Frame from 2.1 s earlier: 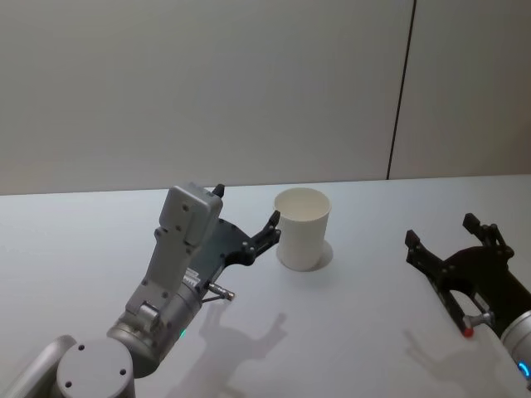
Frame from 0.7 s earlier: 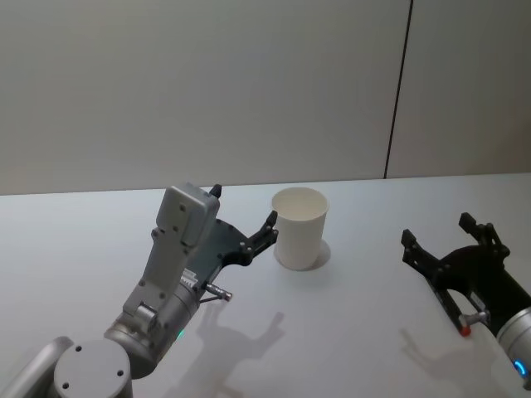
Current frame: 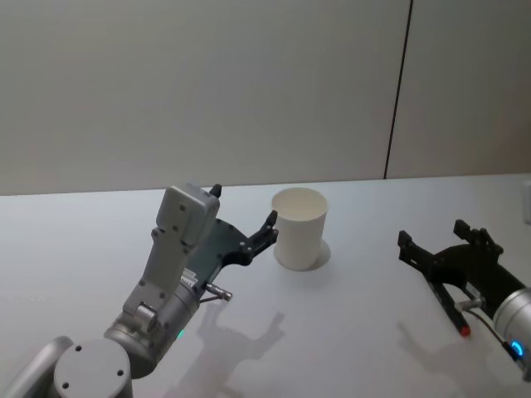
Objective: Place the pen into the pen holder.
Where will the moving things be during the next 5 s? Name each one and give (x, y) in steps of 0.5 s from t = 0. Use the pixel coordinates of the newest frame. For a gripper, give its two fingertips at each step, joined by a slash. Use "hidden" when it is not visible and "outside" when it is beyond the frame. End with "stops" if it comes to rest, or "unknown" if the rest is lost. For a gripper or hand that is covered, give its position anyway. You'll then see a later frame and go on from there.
robot's right gripper: (403, 239)/(456, 227) (405, 242)/(456, 231) (406, 249)/(454, 239) (409, 253)/(456, 243) (408, 256)/(453, 246) (404, 263)/(447, 252) (411, 267)/(453, 255) (411, 267)/(454, 256) (408, 271)/(446, 261) (418, 278)/(436, 273) (425, 278)/(432, 276)

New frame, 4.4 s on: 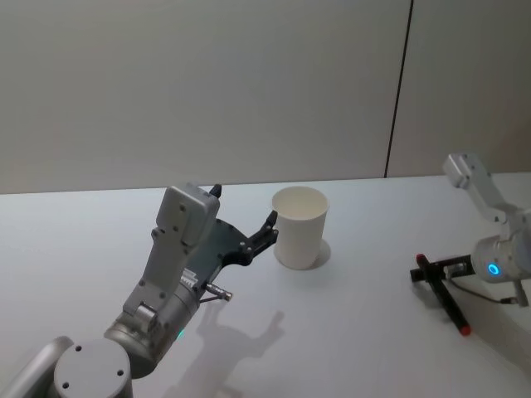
black marker with red ends: (442, 294) (445, 287) (447, 281) (446, 251) (443, 221) (439, 193) (422, 167) (389, 147) (351, 138) (323, 142) (306, 149)
robot's right gripper: (415, 278)/(438, 272) (425, 278)/(432, 276) (425, 262)/(433, 260) (424, 229)/(432, 226) (424, 197)/(432, 193) (422, 168)/(431, 164) (410, 142)/(420, 138) (373, 120)/(383, 115) (337, 115)/(346, 110) (307, 118)/(316, 114) (291, 125)/(299, 120)

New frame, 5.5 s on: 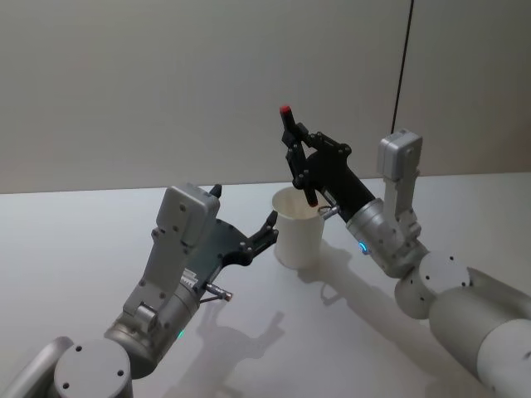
black marker with red ends: (300, 157) (291, 193) (287, 208) stops
robot's left gripper: (218, 191)/(271, 218) (218, 191)/(271, 218) (218, 191)/(271, 218) (218, 191)/(271, 218) (218, 191)/(271, 218) (218, 191)/(271, 218) (218, 191)/(271, 218) (218, 191)/(271, 218) (218, 191)/(271, 218) (214, 191)/(268, 217) (193, 199)/(246, 223)
robot's right gripper: (287, 134)/(295, 129) (279, 140)/(305, 125) (278, 145)/(321, 120) (293, 143)/(335, 121) (328, 151)/(372, 131) (369, 166)/(414, 146) (402, 189)/(449, 168) (428, 204)/(476, 183) (441, 212)/(491, 191) (444, 214)/(495, 193) (445, 215)/(496, 193)

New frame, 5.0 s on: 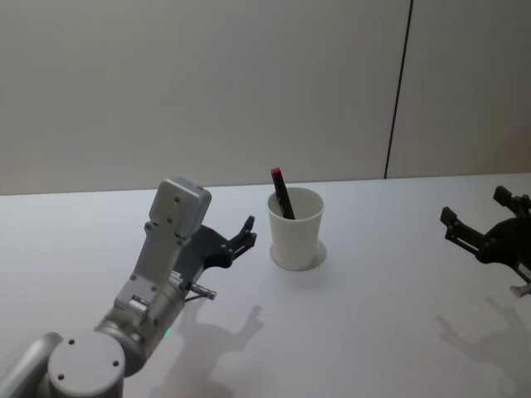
robot's left gripper: (193, 199)/(246, 223) (159, 219)/(211, 240) (129, 237)/(182, 255) (116, 257)/(169, 270) (122, 275)/(175, 284) (130, 286)/(182, 290) (135, 292)/(187, 297) (130, 296)/(181, 304) (129, 300)/(177, 308) (141, 305)/(168, 311) (157, 314)/(164, 316)

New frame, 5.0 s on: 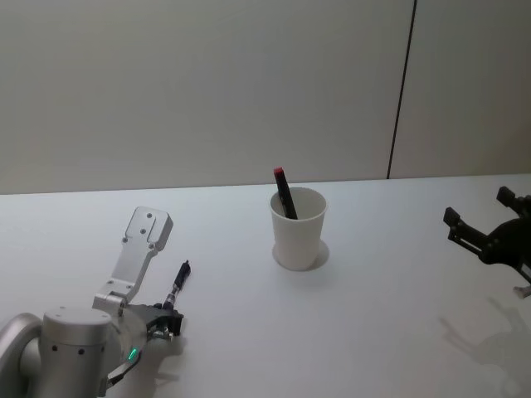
black pen with clear barrel: (172, 298) (172, 298) (171, 280) (170, 253) (178, 212) (208, 182) (257, 172) (305, 163) (348, 175) (371, 189) (376, 192)
robot's left gripper: (157, 314)/(164, 316) (160, 316)/(167, 318) (159, 300)/(166, 302) (154, 273)/(161, 275) (160, 234)/(167, 236) (184, 193)/(191, 197) (221, 175)/(228, 179) (274, 184)/(280, 190) (314, 202)/(319, 208) (334, 212)/(340, 220) (339, 212)/(345, 220)

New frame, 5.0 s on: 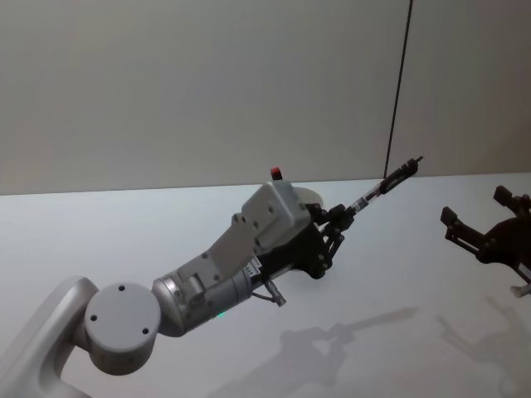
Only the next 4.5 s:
robot's right gripper: (445, 215)/(496, 193) (445, 215)/(496, 194) (446, 215)/(496, 193) (449, 210)/(498, 191) (449, 205)/(491, 191) (447, 195)/(477, 187) (430, 180)/(453, 179) (400, 172)/(420, 179) (373, 172)/(393, 183) (365, 169)/(384, 180)

